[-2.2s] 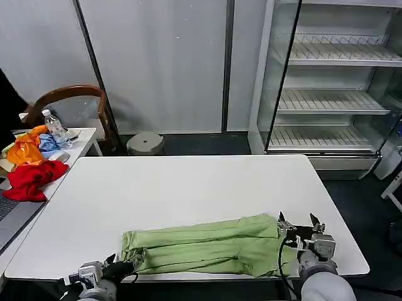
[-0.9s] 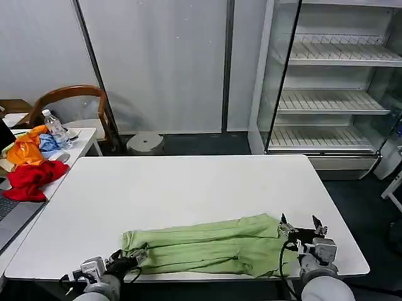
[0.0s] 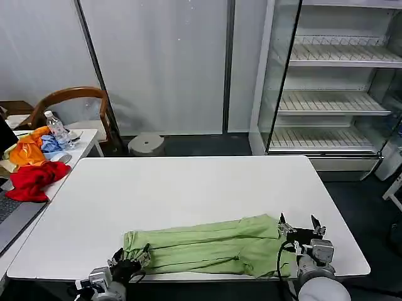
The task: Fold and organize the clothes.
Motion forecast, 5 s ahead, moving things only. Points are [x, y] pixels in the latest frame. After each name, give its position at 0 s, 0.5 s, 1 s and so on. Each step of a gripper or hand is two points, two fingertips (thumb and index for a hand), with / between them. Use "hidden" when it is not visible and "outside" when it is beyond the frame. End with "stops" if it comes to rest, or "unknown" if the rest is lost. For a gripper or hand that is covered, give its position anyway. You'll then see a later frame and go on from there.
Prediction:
green shirt: [218, 248] [218, 248] [212, 247] [196, 244] [177, 239] [162, 234] [170, 235] [177, 236] [183, 237] [187, 238] [190, 239]
robot's left gripper: [137, 252]/[138, 252] [142, 255]/[142, 255] [140, 254]/[141, 254] [123, 244]/[123, 244] [104, 229]/[104, 229] [89, 211]/[89, 211] [111, 202]/[112, 202] [138, 200]/[138, 200] [159, 203]/[160, 203] [179, 211]/[179, 211] [191, 216]/[205, 217]

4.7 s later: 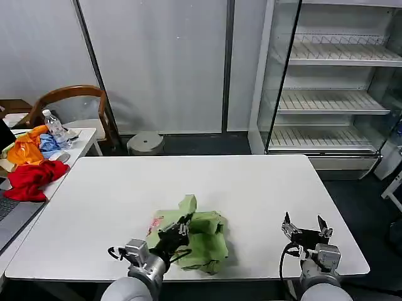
green shirt: [188, 238] [190, 239] [191, 239] [191, 240] [192, 240] [192, 240] [193, 240] [194, 240] [195, 240] [189, 236] [172, 227]
robot's left gripper: [187, 212]/[187, 212] [191, 216]/[212, 217] [182, 213]/[203, 213] [146, 201]/[169, 202] [135, 212]/[158, 210] [138, 223]/[159, 221] [144, 228]/[165, 225] [151, 233]/[172, 230] [163, 232]/[164, 232] [164, 233]/[164, 233] [147, 221]/[147, 221]
robot's right gripper: [289, 214]/[315, 216] [289, 214]/[316, 216] [286, 212]/[312, 215] [280, 203]/[306, 204] [280, 195]/[306, 196] [279, 195]/[305, 195] [277, 198]/[303, 199] stops

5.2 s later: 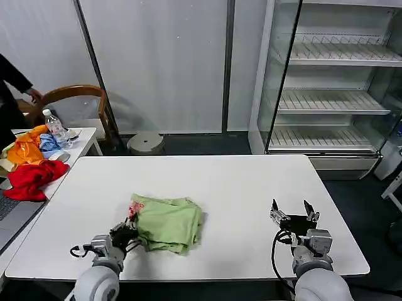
green shirt: [166, 223] [139, 212] [138, 208] [137, 203] [149, 202] [174, 207] [197, 211] [209, 216] stops
human hand on the right: [33, 102]/[41, 102] [45, 111]/[53, 114] [51, 116]/[57, 119] [57, 121]/[62, 123] [57, 122]/[62, 124] [54, 121]/[60, 123] [54, 121]/[60, 124] [55, 119]/[61, 123] [51, 115]/[57, 118] [54, 116]/[60, 120] [59, 118]/[66, 123]
robot's left gripper: [137, 215]/[138, 215] [112, 202]/[112, 202] [88, 180]/[88, 180] [104, 168]/[104, 169] [149, 182]/[149, 182] [190, 194]/[190, 194] [209, 196]/[230, 200] [215, 192]/[236, 196] [194, 182]/[216, 185] [163, 170]/[185, 171] [146, 167]/[168, 166]
robot's right gripper: [276, 200]/[302, 201] [275, 201]/[301, 202] [275, 201]/[301, 202] [274, 202]/[300, 203] [275, 202]/[301, 203] [276, 203]/[302, 204] [276, 203]/[302, 204] [273, 202]/[299, 204] [273, 199]/[299, 199] [274, 191]/[300, 192] [279, 188]/[306, 189]

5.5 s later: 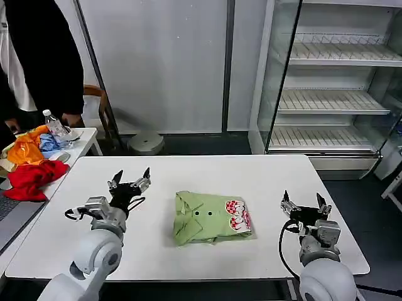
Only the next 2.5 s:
human hand on the left: [20, 130]/[15, 133] [26, 129]/[21, 134] [36, 126]/[31, 130] [43, 122]/[38, 126] stops
human hand on the right: [65, 120]/[71, 127] [65, 118]/[71, 124] [69, 108]/[75, 112] outside [85, 107]/[90, 110] [93, 108]/[98, 113]
robot's left gripper: [127, 169]/[149, 167] [107, 170]/[130, 166] [103, 172]/[125, 168] [105, 174]/[127, 170] [107, 175]/[129, 171] [108, 177]/[130, 173]
robot's right gripper: [287, 191]/[314, 193] [293, 193]/[319, 195] [295, 194]/[322, 195] [294, 192]/[320, 194] [292, 192]/[319, 194] [291, 192]/[317, 194]

